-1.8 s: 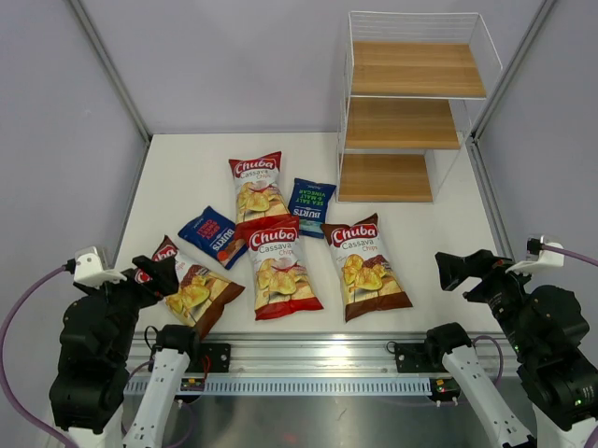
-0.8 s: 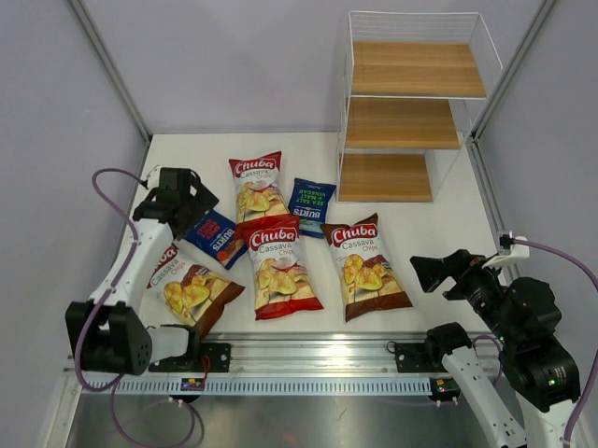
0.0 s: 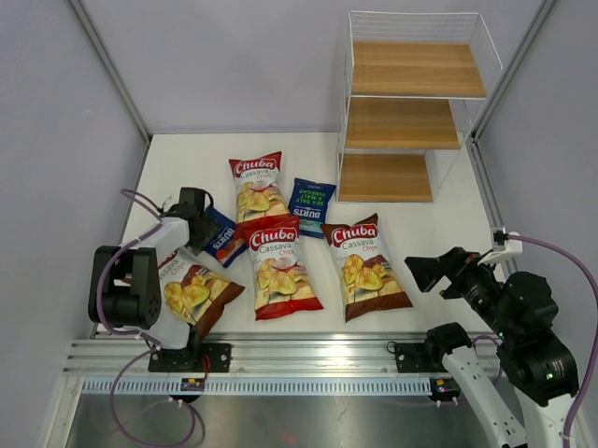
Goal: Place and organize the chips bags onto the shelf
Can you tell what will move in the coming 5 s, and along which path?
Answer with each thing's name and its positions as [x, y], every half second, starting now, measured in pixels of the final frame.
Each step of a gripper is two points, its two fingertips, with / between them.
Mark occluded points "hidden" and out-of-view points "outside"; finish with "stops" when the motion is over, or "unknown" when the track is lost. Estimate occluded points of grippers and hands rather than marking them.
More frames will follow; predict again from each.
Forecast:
blue Burts spicy sweet chilli bag: [217, 236] [215, 227] [215, 204] [286, 209] [326, 220] [327, 238] [321, 260] [322, 261] [324, 255] [328, 252] [341, 195]
robot's left gripper: [203, 247]/[214, 234] [210, 234]/[210, 234] [197, 205]/[197, 205] [288, 205]/[288, 205] [323, 223]/[323, 223] [310, 227]/[324, 223] [307, 238]/[313, 263] [309, 254]/[309, 256] [307, 243]/[307, 244] [306, 238]/[307, 240] [242, 216]/[257, 222]
robot's right gripper: [408, 258]/[435, 259] [407, 257]/[434, 257] [378, 246]/[396, 249] [332, 241]/[336, 241] [334, 242]/[336, 239] [337, 250]/[338, 248] [337, 278]/[336, 275] [343, 288]/[341, 280] [345, 269]/[344, 263] [348, 263]/[348, 261] [360, 215]/[361, 215]

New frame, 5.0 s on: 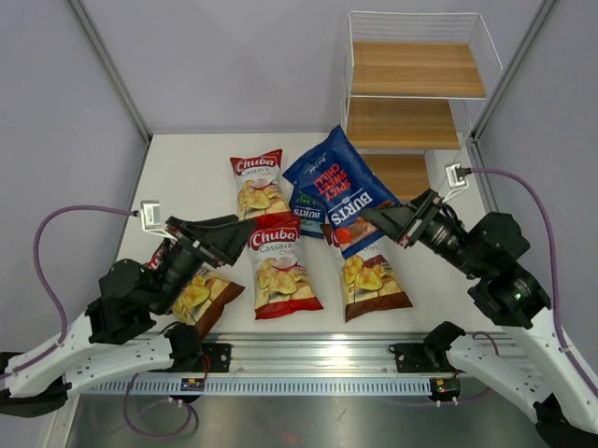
blue Burts spicy sweet chilli bag: [342, 189] [424, 68] [397, 62] [382, 59] stops
robot's left gripper: [237, 216]/[255, 219] [177, 226]/[216, 220] [181, 230]/[221, 228] [185, 227]/[223, 225] [186, 228]/[224, 226] [189, 228]/[227, 228] [236, 224]/[268, 225] [294, 181]/[324, 182] [289, 188]/[315, 187] [291, 204]/[310, 203] [302, 205]/[305, 204]
robot's right gripper: [361, 209]/[363, 210] [426, 91]/[427, 94] [402, 79]/[403, 83] [383, 69]/[384, 73] [385, 64]/[390, 80] [397, 62]/[411, 87] [406, 96]/[435, 115] [397, 226]/[421, 224] [394, 248]/[415, 239] [391, 251]/[412, 242] [386, 251]/[405, 244]

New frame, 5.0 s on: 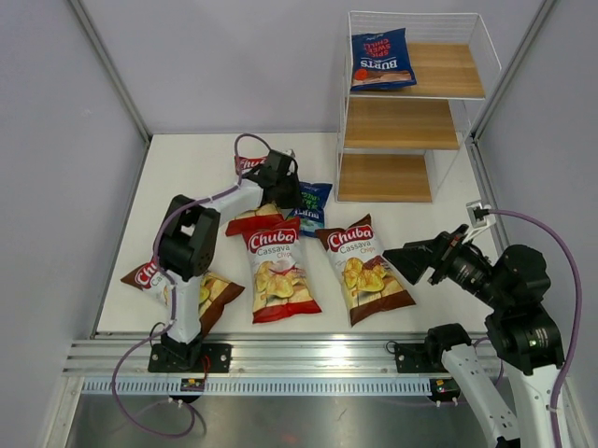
blue Burts sea salt and vinegar bag: [307, 208] [289, 198] [284, 199] [301, 216] [314, 229] [326, 237] [342, 247] [340, 257] [334, 267] [339, 272] [360, 269]
robot's left gripper: [303, 204]/[305, 204] [285, 184]/[287, 183] [272, 199]/[272, 198] [293, 220]/[293, 219] [302, 230]/[301, 229] [297, 234]/[297, 222] [314, 240]/[312, 241] [311, 237]/[305, 244] [289, 244]/[288, 247] [294, 243]/[295, 257] [296, 238]/[298, 262]
robot's right gripper: [385, 250]/[404, 244] [365, 244]/[377, 243] [326, 249]/[332, 242] [298, 260]/[312, 245] [311, 251]/[320, 238] [317, 253]/[320, 248] [346, 270]/[346, 262] [345, 281]/[343, 273] [343, 289]/[342, 282] [350, 293]/[349, 287] [371, 295]/[369, 287]

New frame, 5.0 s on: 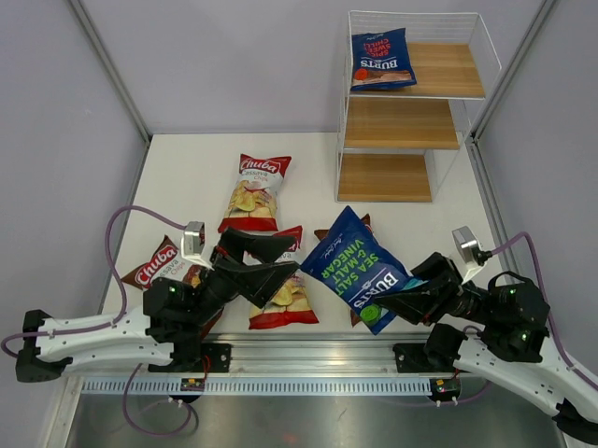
blue Burts sea salt and vinegar bag: [360, 269] [357, 268] [344, 271] [342, 278] [342, 279] [343, 277] [354, 252] [387, 184] [436, 86] [461, 28] [453, 51]
robot's left gripper: [295, 238]/[297, 262] [332, 251]/[329, 272] [323, 254]/[305, 278] [319, 263]/[318, 266] [318, 265]/[318, 268] [308, 264]/[308, 266] [291, 250]/[291, 258] [238, 223]/[254, 215] [245, 219]/[281, 218] [228, 232]/[264, 241] [228, 242]/[262, 256]
robot's right gripper: [371, 295]/[369, 287] [371, 295]/[368, 286] [352, 293]/[351, 285] [353, 295]/[352, 288] [356, 289]/[355, 283] [357, 284]/[357, 280] [362, 271]/[363, 268] [361, 200]/[364, 198] [452, 40]/[455, 44] [465, 39]/[465, 45] [461, 57]/[461, 63]

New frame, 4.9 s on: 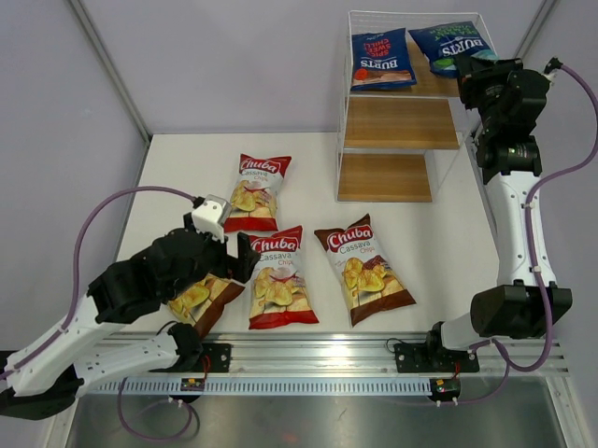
blue Burts sea salt and vinegar bag: [454, 49] [451, 58] [448, 68] [447, 65] stops
red Chuba cassava chips bag: [278, 279] [278, 279] [278, 279] [278, 279] [278, 279] [278, 279] [278, 279] [278, 280] [276, 275] [273, 269] [269, 253]
robot's left gripper: [226, 240]/[259, 254] [229, 241]/[263, 255] [228, 242]/[262, 255] [226, 244]/[259, 258] [226, 244]/[259, 258] [227, 244]/[261, 252] [225, 251]/[256, 248] [248, 268]/[275, 264] [263, 278]/[284, 271] [263, 268]/[270, 264] [259, 253]/[263, 248]
robot's right gripper: [459, 57]/[459, 62] [455, 64]/[454, 75] [454, 66]/[456, 93] [451, 85]/[452, 90] [458, 75]/[458, 85] [469, 63]/[474, 101] [449, 141]/[470, 164] [384, 244]/[390, 244] [379, 261]/[382, 256] [378, 258]/[379, 257] [352, 256]/[354, 262]

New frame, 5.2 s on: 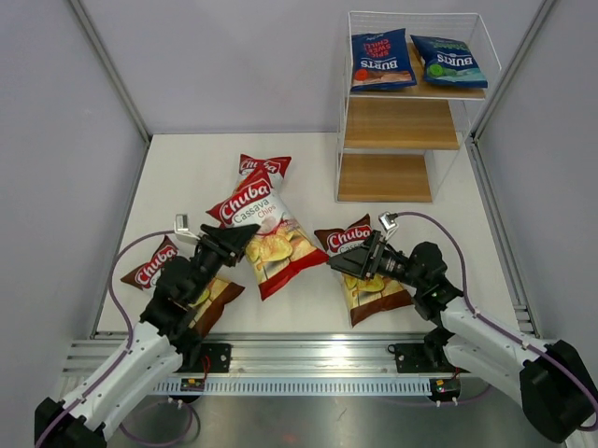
red Chuba cassava chips bag: [267, 232] [275, 211] [288, 212] [295, 216] [297, 220] [307, 221] [331, 210] [379, 183] [416, 162] [424, 147] [428, 130]
robot's left gripper: [255, 230]/[257, 224] [259, 212]/[258, 207] [278, 215]/[277, 211] [288, 220]/[287, 217] [291, 228]/[289, 225] [290, 240]/[287, 235] [265, 253]/[271, 242] [253, 250]/[280, 243] [261, 255]/[291, 255] [257, 255]/[287, 257] [247, 251]/[277, 254]
robot's right gripper: [328, 259]/[332, 264] [314, 257]/[315, 254] [313, 246]/[314, 242] [325, 241]/[325, 237] [332, 238]/[332, 235] [336, 233]/[336, 232] [352, 219]/[354, 220] [394, 201]/[395, 205] [429, 176]/[429, 182] [435, 164]/[434, 170] [440, 145]/[439, 152]

